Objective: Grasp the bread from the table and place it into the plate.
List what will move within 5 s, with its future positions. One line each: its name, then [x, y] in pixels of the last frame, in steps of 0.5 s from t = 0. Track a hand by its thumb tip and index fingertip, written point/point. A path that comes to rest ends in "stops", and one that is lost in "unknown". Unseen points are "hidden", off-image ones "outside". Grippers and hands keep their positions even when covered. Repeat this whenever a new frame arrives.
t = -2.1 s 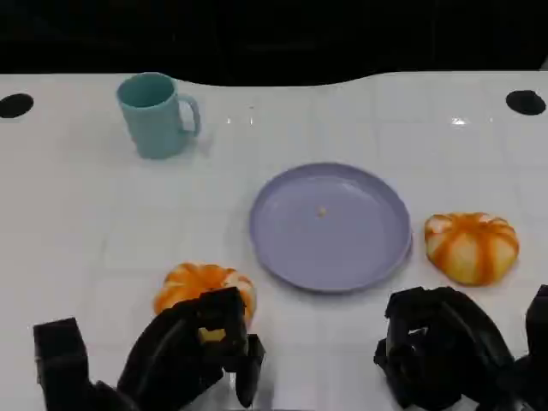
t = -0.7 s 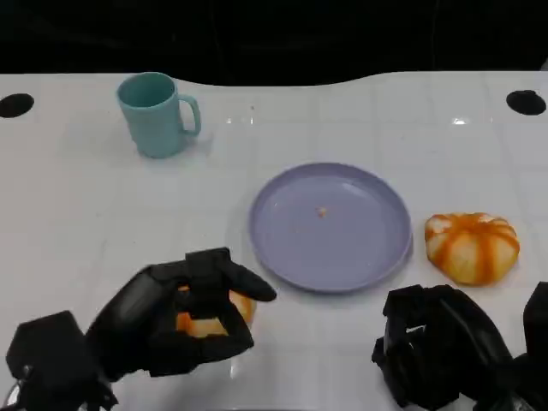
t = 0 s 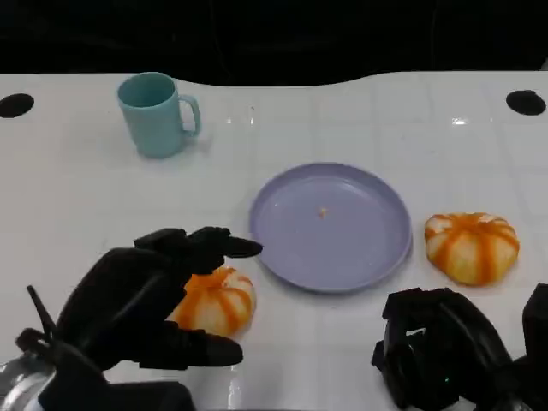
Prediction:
orange striped bread bun: [205, 302] [205, 302] [205, 303] [204, 304] [203, 300] [200, 293] [192, 288] [189, 274] [204, 249] [234, 222] [265, 195]
left robot hand: [240, 354]/[260, 248] [223, 353]/[251, 242] [216, 367]/[251, 259] [215, 369]/[244, 273] [217, 350]/[239, 276] [222, 327]/[239, 276] [212, 317]/[231, 277] [209, 302]/[227, 266] [224, 278]/[241, 242] [253, 254]/[271, 216] [282, 229]/[301, 190]

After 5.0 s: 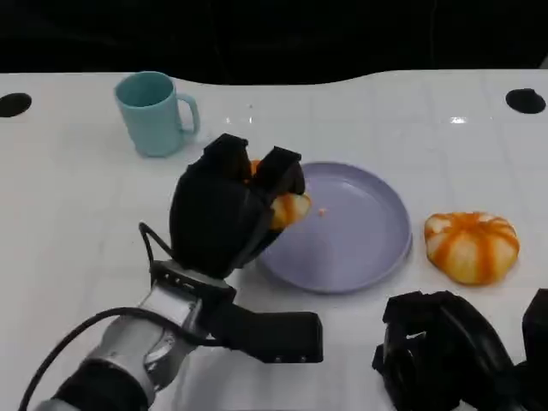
orange striped bread bun: [265, 195] [297, 199] [302, 218] [303, 238] stops
left robot hand: [282, 229]/[301, 190] [313, 231]/[334, 192] [316, 253]/[343, 194] [319, 264]/[349, 177] [324, 265]/[349, 163] [313, 274]/[331, 191] [284, 289]/[290, 251] [261, 334]/[260, 306] [246, 393]/[243, 349] [243, 408]/[239, 362] [242, 408]/[238, 361]

